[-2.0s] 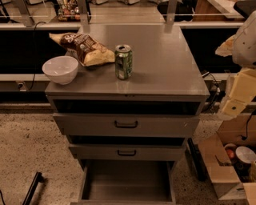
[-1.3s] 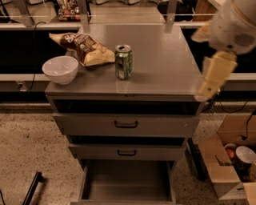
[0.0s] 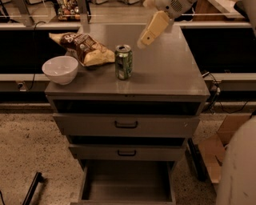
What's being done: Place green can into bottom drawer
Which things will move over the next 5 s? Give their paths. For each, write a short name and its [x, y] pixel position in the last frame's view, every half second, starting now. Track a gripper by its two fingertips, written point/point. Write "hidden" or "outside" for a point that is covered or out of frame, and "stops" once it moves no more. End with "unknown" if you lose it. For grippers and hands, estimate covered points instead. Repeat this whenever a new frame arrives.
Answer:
green can: [124, 62] [124, 62] [124, 62] [124, 62] [124, 62] [124, 62] [124, 60] [127, 55] [139, 60] [156, 70] [173, 80]
robot gripper: [140, 46]/[144, 5] [130, 45]/[143, 10] [122, 52]/[137, 18] [117, 57]/[132, 25] [115, 59]/[129, 31] [114, 58]/[125, 37] [114, 55]/[118, 44] [119, 51]/[122, 37] [132, 57]/[134, 43] [150, 69]/[151, 54] [168, 81]/[168, 65]

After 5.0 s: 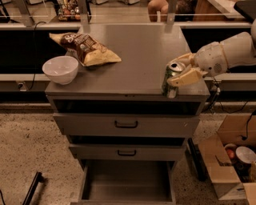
green can: [173, 80] [173, 78] [171, 78] [166, 79] [157, 82] [157, 84] [160, 94] [182, 125] [191, 137] [186, 137] [176, 139]
robot gripper: [168, 81]/[168, 65] [168, 80]/[169, 64] [166, 81]/[167, 63] [161, 83]/[161, 64] [153, 89]/[149, 68] [153, 91]/[149, 70] [155, 100]/[152, 79] [177, 132]/[174, 112] [186, 144]/[184, 125] [182, 144]/[179, 125] [173, 146]/[170, 128]

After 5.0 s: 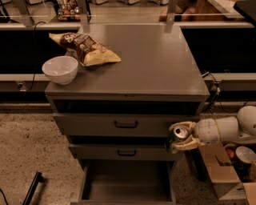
green can: [176, 139] [178, 148] [178, 156] [178, 160] [176, 160] [169, 173] [162, 184] [159, 183] [155, 178] [152, 175] [149, 175]
robot gripper: [173, 146]/[170, 128] [173, 154]/[172, 137] [172, 163]/[172, 147] [172, 166]/[174, 150] [171, 165]/[172, 149] [163, 180]/[164, 163] [155, 190]/[157, 174] [153, 189]/[155, 173] [149, 183]/[152, 168] [146, 180]/[149, 165] [143, 181]/[146, 166]

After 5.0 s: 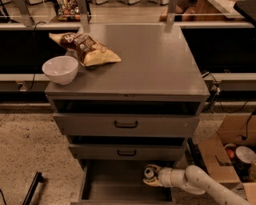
green can: [149, 175] [147, 178] [146, 181] [145, 181] [145, 181] [146, 185] [151, 185] [150, 186] [150, 185] [148, 183] [151, 180]
robot gripper: [143, 181]/[146, 166] [141, 184]/[143, 170] [140, 186]/[142, 172] [139, 187]/[142, 172] [139, 187]/[142, 172] [142, 191]/[143, 176] [147, 191]/[149, 177] [146, 192]/[149, 177] [146, 191]/[148, 177] [143, 190]/[145, 176] [146, 187]/[147, 173]

